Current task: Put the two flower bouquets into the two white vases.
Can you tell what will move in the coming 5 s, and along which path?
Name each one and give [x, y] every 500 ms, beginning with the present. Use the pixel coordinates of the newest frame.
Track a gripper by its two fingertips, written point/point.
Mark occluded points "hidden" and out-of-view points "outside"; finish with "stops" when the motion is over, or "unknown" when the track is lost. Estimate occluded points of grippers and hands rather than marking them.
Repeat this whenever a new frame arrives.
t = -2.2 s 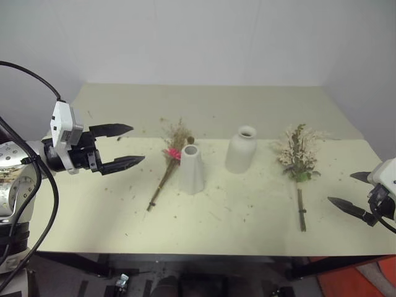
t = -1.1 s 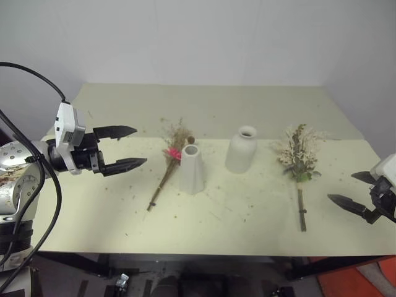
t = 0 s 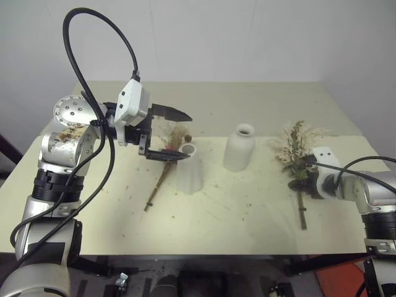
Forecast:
pale pink rose bouquet: [298, 165] [313, 112] [326, 32] [289, 29] [266, 44] [259, 52] [253, 58] [248, 63] stops
left gripper: [192, 120]/[191, 156] [186, 120]/[186, 155] [174, 126]/[178, 157] [168, 127]/[175, 157] [165, 126]/[174, 156] [164, 125]/[173, 154] [163, 123]/[172, 152] [160, 121]/[170, 151] stops
right gripper: [296, 168]/[288, 184] [305, 129]/[301, 134] [310, 52]/[305, 52] [273, 57]/[268, 55] [250, 76]/[245, 75] [248, 91]/[237, 93] [249, 106]/[232, 110] [251, 118]/[228, 125] [248, 112]/[227, 118] [237, 108]/[227, 111] [235, 110]/[228, 111]

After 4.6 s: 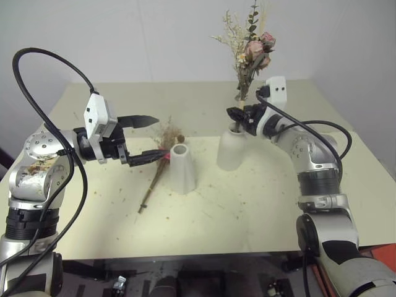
pale pink rose bouquet: [247, 64] [247, 66] [246, 67] [233, 83] [230, 88] [234, 88] [238, 88] stops
magenta daisy bouquet: [161, 159] [161, 159] [161, 159] [161, 159] [161, 159] [165, 158] [166, 158] [166, 158] [159, 146] [83, 31] [127, 14]
left gripper: [159, 120]/[170, 151] [159, 121]/[170, 151] [160, 122]/[171, 152] [160, 122]/[171, 152] [136, 122]/[153, 146] [141, 160]/[149, 169] [157, 175]/[160, 179] [164, 176]/[165, 180] [156, 166]/[157, 170] [101, 45]/[104, 48] [147, 41]/[150, 44]
right gripper: [234, 108]/[226, 110] [236, 110]/[229, 111] [238, 113]/[231, 113] [243, 114]/[224, 119] [262, 126]/[240, 143] [256, 138]/[240, 163] [249, 143]/[237, 170] [257, 143]/[241, 168] [260, 142]/[243, 165] [283, 146]/[265, 169] [291, 161]/[273, 187]

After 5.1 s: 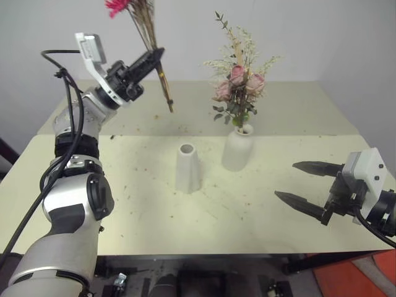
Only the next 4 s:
magenta daisy bouquet: [142, 17] [177, 38] [188, 53] [190, 67] [191, 76] [192, 84] [190, 99] [190, 107] [190, 108]
left gripper: [161, 48]/[165, 50] [186, 80]/[188, 83] [194, 97]/[197, 100] [195, 109]/[197, 112] [195, 117]/[196, 121] [193, 125]/[195, 130] [186, 124]/[191, 143] [163, 128]/[169, 152] [126, 129]/[134, 157]
right gripper: [292, 165]/[274, 192] [298, 166]/[277, 191] [299, 163]/[277, 188] [298, 163]/[276, 188] [297, 163]/[276, 189] [297, 164]/[276, 189] [297, 164]/[277, 190] [299, 163]/[278, 187] [314, 164]/[292, 188]

